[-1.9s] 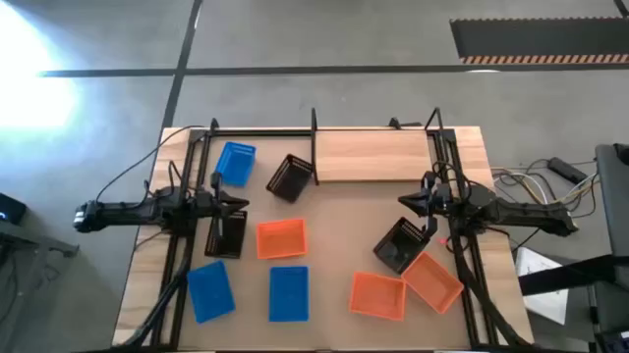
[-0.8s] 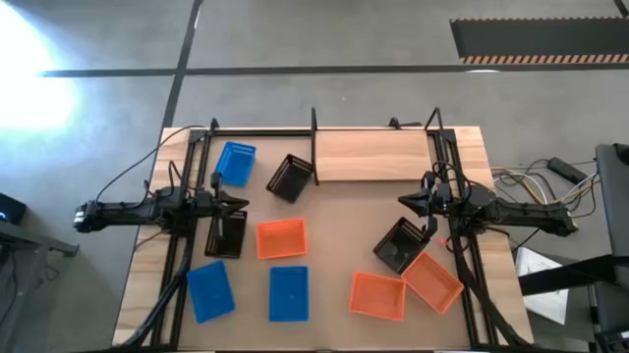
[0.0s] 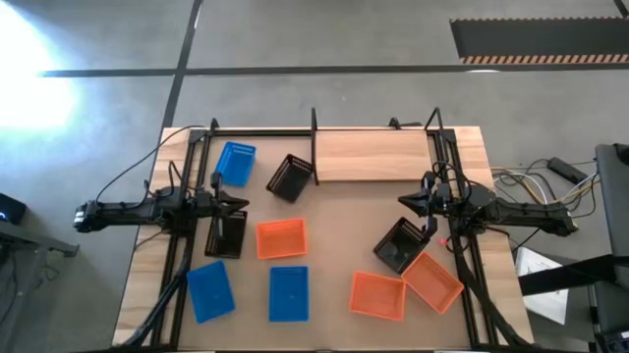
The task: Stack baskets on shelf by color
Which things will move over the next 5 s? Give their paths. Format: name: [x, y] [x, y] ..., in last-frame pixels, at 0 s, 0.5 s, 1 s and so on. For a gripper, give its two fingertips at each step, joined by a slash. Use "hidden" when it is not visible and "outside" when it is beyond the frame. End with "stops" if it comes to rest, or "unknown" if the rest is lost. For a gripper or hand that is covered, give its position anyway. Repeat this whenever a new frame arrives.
black plastic basket: [401, 245] [401, 245] [401, 245] [401, 245] [401, 245] [401, 245] [401, 245] [400, 244] [399, 243] [369, 214] [343, 153]
robot's right gripper: [396, 201]/[396, 201] [396, 201]/[396, 201] [397, 199]/[397, 199] [406, 191]/[406, 191] [375, 212]/[375, 212] [372, 235]/[376, 229] [382, 260]/[388, 254] [378, 262]/[383, 256] [380, 259]/[381, 257] [354, 236]/[354, 235] [339, 170]/[339, 170]

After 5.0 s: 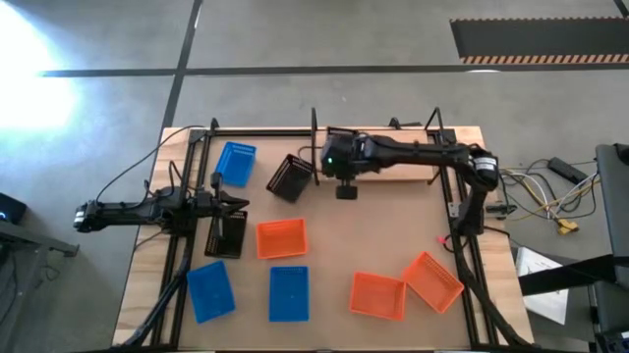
orange plastic basket: [377, 295] [377, 295] [377, 295] [377, 295] [377, 295] [374, 293] [366, 288] [359, 284] [362, 267] [375, 225] [378, 158]
robot's right gripper: [337, 169]/[337, 169] [333, 167]/[333, 167] [330, 167]/[330, 163] [337, 183]/[338, 174] [358, 263]/[359, 256] [362, 308]/[369, 298] [347, 291]/[357, 285] [345, 298]/[350, 294] [343, 303]/[343, 303] [380, 246]/[380, 246] [380, 170]/[380, 170]

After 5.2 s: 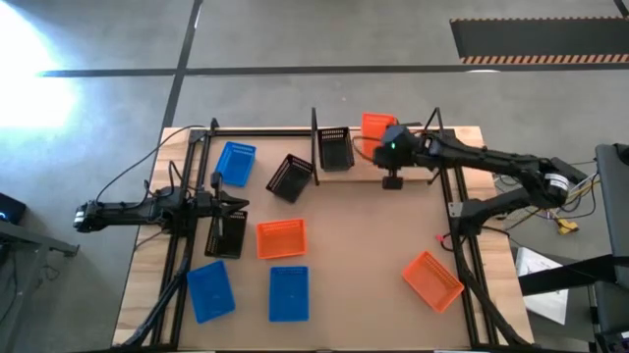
blue plastic basket: [289, 293] [289, 293] [289, 293] [289, 293] [289, 293] [289, 293] [289, 293] [289, 293] [289, 293] [327, 258] [390, 192]
robot's right gripper: [377, 157]/[377, 156] [370, 159]/[370, 159] [369, 160]/[369, 160] [370, 162]/[370, 161] [367, 166]/[369, 158] [369, 211]/[371, 205] [322, 271]/[322, 262] [299, 320]/[296, 303] [293, 323]/[292, 311] [334, 283]/[334, 283] [392, 214]/[392, 213]

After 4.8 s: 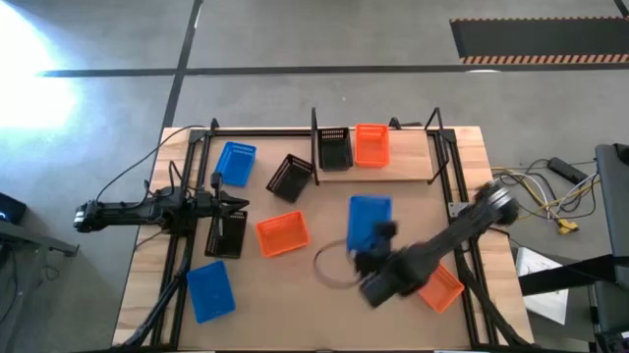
blue plastic basket: [369, 223] [411, 159] [413, 144] stops
robot's right gripper: [370, 247]/[370, 247] [406, 179]/[406, 179] [413, 165]/[413, 165] [412, 163]/[412, 163] [412, 161]/[413, 153] [389, 173]/[391, 168] [338, 239]/[338, 236] [313, 278]/[313, 276] [344, 300]/[344, 297] [403, 278]/[408, 272] [411, 260]/[427, 251]

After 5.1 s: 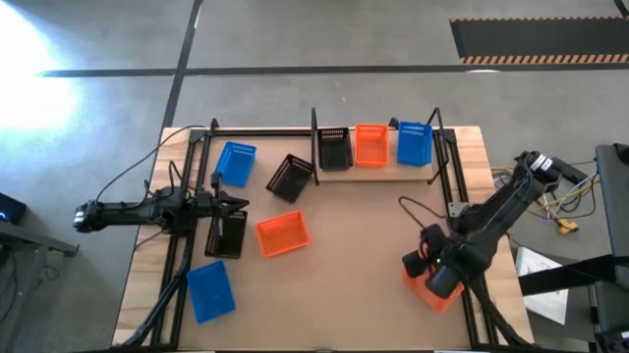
orange plastic basket: [432, 281] [434, 293] [435, 290] [427, 280] [419, 271] [388, 208] [380, 159] [373, 148] [369, 144] stops
robot's right gripper: [410, 259]/[427, 252] [406, 266]/[422, 260] [432, 325]/[432, 304] [449, 318]/[441, 300] [414, 298]/[414, 297] [371, 237]/[371, 237] [366, 170]/[366, 170] [362, 158]/[362, 158] [358, 159]/[358, 158] [361, 162]/[361, 151] [368, 167]/[367, 157]

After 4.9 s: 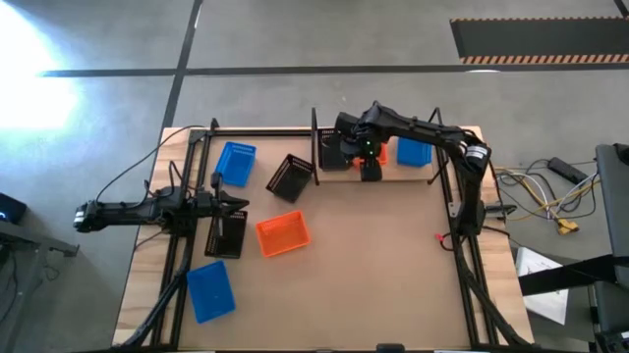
black plastic basket: [290, 177] [290, 177] [290, 177] [290, 177] [290, 177] [290, 177] [290, 177] [290, 178] [284, 180] [284, 164] [336, 114]
robot's left gripper: [248, 203]/[248, 203] [248, 203]/[248, 203] [248, 203]/[248, 203] [248, 203]/[248, 203] [248, 203]/[248, 203] [247, 200]/[247, 200] [257, 193]/[257, 193] [278, 196]/[278, 201] [280, 191]/[279, 194] [265, 180]/[265, 180] [334, 139]/[334, 139]
robot's right gripper: [367, 166]/[366, 155] [369, 162]/[369, 161] [374, 160]/[374, 160] [377, 166]/[378, 158] [363, 176]/[365, 169] [361, 230]/[362, 226] [358, 239]/[359, 236] [354, 242]/[355, 239] [357, 253]/[357, 250] stops

